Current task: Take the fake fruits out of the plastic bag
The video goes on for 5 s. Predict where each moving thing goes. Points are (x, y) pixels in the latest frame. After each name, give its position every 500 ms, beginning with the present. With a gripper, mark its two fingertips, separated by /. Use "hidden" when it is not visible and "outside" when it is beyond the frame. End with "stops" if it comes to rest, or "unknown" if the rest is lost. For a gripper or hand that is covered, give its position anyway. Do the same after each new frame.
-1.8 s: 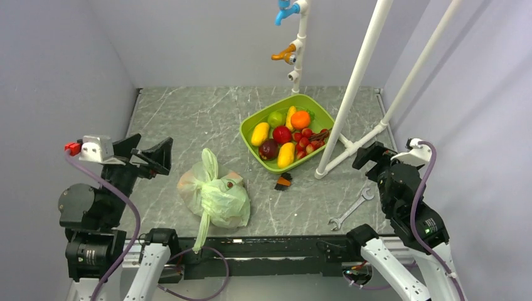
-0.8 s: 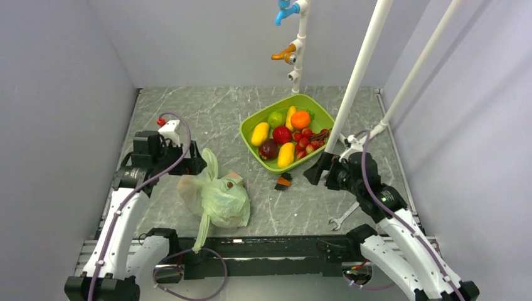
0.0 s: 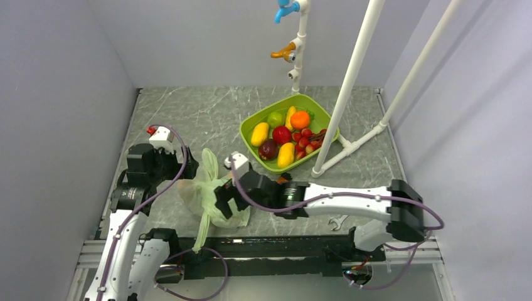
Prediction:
pale green plastic bag: (214, 195) (214, 195) (221, 195) (231, 197) (232, 197) (232, 197) (230, 197) (228, 195) (224, 190) stops
fake peach: (186, 186) (186, 186) (191, 188) (201, 193) (202, 193) (202, 193) (201, 193) (199, 193) (195, 191) stops
robot's left gripper: (173, 162)/(197, 163) (173, 162)/(197, 163) (191, 162)/(210, 167) (213, 174)/(228, 182) (219, 181)/(226, 185) (218, 181)/(218, 181) (216, 179)/(216, 179) (214, 178)/(214, 178) (195, 170)/(195, 170) stops
robot's right gripper: (216, 203)/(236, 186) (206, 202)/(221, 187) (231, 194)/(231, 194) (242, 191)/(242, 191) (241, 192)/(241, 192) (239, 194)/(242, 191) (220, 185)/(229, 176) (227, 181)/(227, 181) (245, 190)/(245, 190) (238, 190)/(242, 186) (214, 190)/(222, 180)

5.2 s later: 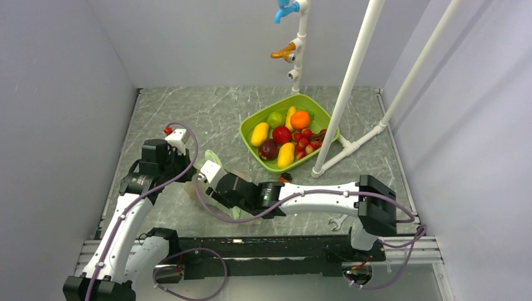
pale green plastic bag: (221, 190) (223, 190) (226, 191) (228, 192) (232, 195) (232, 195) (228, 193) (222, 188) stops
robot's left gripper: (195, 170)/(195, 170) (195, 170)/(195, 170) (195, 170)/(195, 170) (198, 162)/(212, 168) (223, 153)/(239, 169) (223, 167)/(232, 176) (204, 159)/(204, 159) (196, 158)/(196, 158) stops
robot's right gripper: (219, 193)/(224, 185) (233, 187)/(233, 187) (251, 190)/(251, 190) (245, 194)/(245, 194) (244, 191)/(244, 191) (244, 192)/(244, 192) (245, 188)/(245, 188) (246, 187)/(249, 184) (230, 165)/(247, 155) (216, 156)/(230, 148) (213, 146)/(226, 141)

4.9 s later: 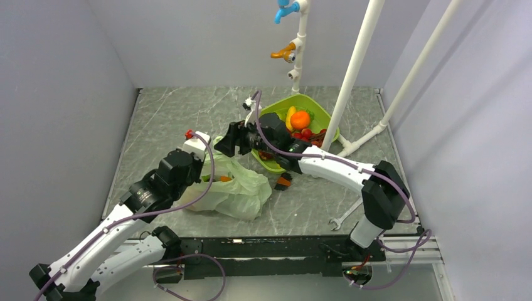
pale green plastic bag: (226, 186) (226, 186) (227, 186) (221, 180) (220, 169) (217, 178) (216, 179) (217, 179) (214, 182) stops
robot's left gripper: (198, 159)/(198, 159) (199, 159)/(199, 159) (190, 157)/(190, 157) (173, 153)/(173, 153) (170, 150)/(170, 150) (174, 148)/(174, 148) (182, 149)/(182, 149) (186, 150)/(186, 150) (179, 148)/(204, 155) (208, 149)/(230, 167) (197, 148)/(212, 158)
robot's right gripper: (214, 147)/(227, 142) (218, 145)/(219, 145) (245, 153)/(245, 153) (264, 147)/(264, 147) (259, 114)/(259, 114) (262, 181)/(262, 181) (268, 180)/(273, 172) (233, 160)/(248, 136) (241, 212)/(245, 193) (241, 212)/(245, 194) (245, 215)/(250, 198)

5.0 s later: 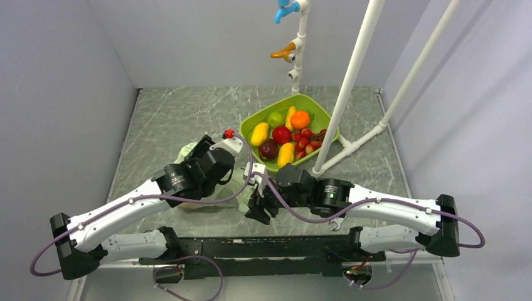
pale green plastic bag: (212, 181) (212, 178) (207, 158) (217, 164) (218, 173) (220, 178) (224, 180) (227, 183) (227, 181) (227, 181) (218, 179)
fake peach: (187, 199) (186, 196) (186, 184) (199, 180) hidden hidden hidden hidden hidden (198, 193) hidden
round green fake lime: hidden hidden hidden (212, 164) (210, 172) (210, 174) (211, 174) (212, 174) (212, 174) (213, 174) hidden
small fake orange: hidden hidden hidden (234, 167) hidden hidden (234, 185) (236, 185) (236, 185) (236, 185) (214, 169)
robot's left gripper: (197, 148)/(211, 157) (179, 140)/(179, 140) (157, 106)/(157, 106) (170, 128)/(170, 128) (170, 139)/(170, 139) (172, 140)/(172, 140) (172, 142)/(172, 142) (160, 163)/(187, 162) (185, 189)/(204, 182) (195, 185)/(208, 173) (150, 142)/(150, 142)
robot's right gripper: (245, 215)/(250, 198) (264, 188)/(264, 188) (272, 144)/(272, 144) (248, 187)/(248, 187) (226, 224)/(228, 198) (205, 165)/(220, 140) (208, 167)/(213, 162) (217, 151)/(217, 151) (217, 153)/(217, 153) (215, 154)/(215, 154) (217, 145)/(217, 145)

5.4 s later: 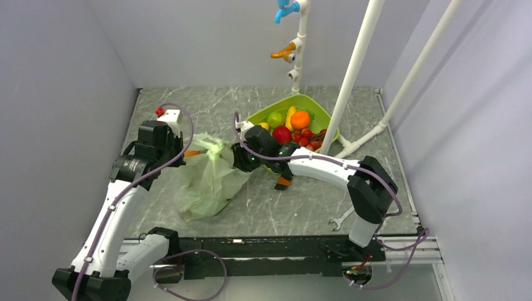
small fake orange: (193, 154) (200, 153) hidden hidden hidden (207, 186) hidden (209, 187) (208, 186) stops
robot's left gripper: (183, 154)/(183, 154) (187, 140)/(187, 140) (189, 143)/(189, 143) (172, 162)/(196, 160) (189, 178)/(211, 173) (199, 172)/(199, 172) (201, 174)/(201, 174) (200, 175)/(200, 175) (199, 175)/(199, 175) (189, 188)/(189, 188) (194, 199)/(194, 199)
robot's right gripper: (233, 168)/(239, 164) (242, 160)/(261, 146) (213, 194)/(225, 172) (219, 213)/(219, 213) (214, 224)/(214, 224) (225, 231)/(223, 217) (245, 202)/(253, 178) (224, 150)/(224, 150) (212, 180)/(212, 180) (236, 199)/(238, 197) (216, 192)/(228, 171)

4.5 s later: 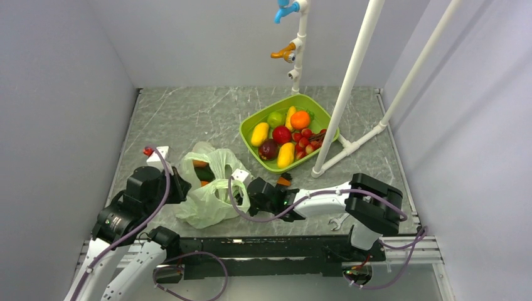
round green fake lime: hidden (217, 162) (217, 163) (217, 162) (217, 160) hidden hidden hidden hidden hidden (205, 157)
dark green fake avocado: (205, 174) (203, 175) (203, 174) (202, 174) (201, 174) (201, 174) (202, 174) hidden hidden hidden (192, 176)
robot's left gripper: (190, 184)/(190, 184) (192, 199)/(192, 199) (197, 183)/(197, 183) (193, 175)/(193, 175) (191, 180)/(191, 180) (193, 181)/(193, 181) (197, 182)/(197, 182) (197, 182)/(197, 182) (197, 182)/(197, 182) (196, 181)/(196, 181) (190, 186)/(190, 186)
robot's right gripper: (238, 204)/(239, 203) (218, 187)/(232, 170) (211, 231)/(211, 216) (218, 223)/(218, 223) (217, 215)/(224, 194) (215, 192)/(217, 188) (210, 173)/(220, 166) (206, 168)/(222, 157) (207, 170)/(217, 162) (214, 160)/(214, 160) (210, 169)/(215, 165)

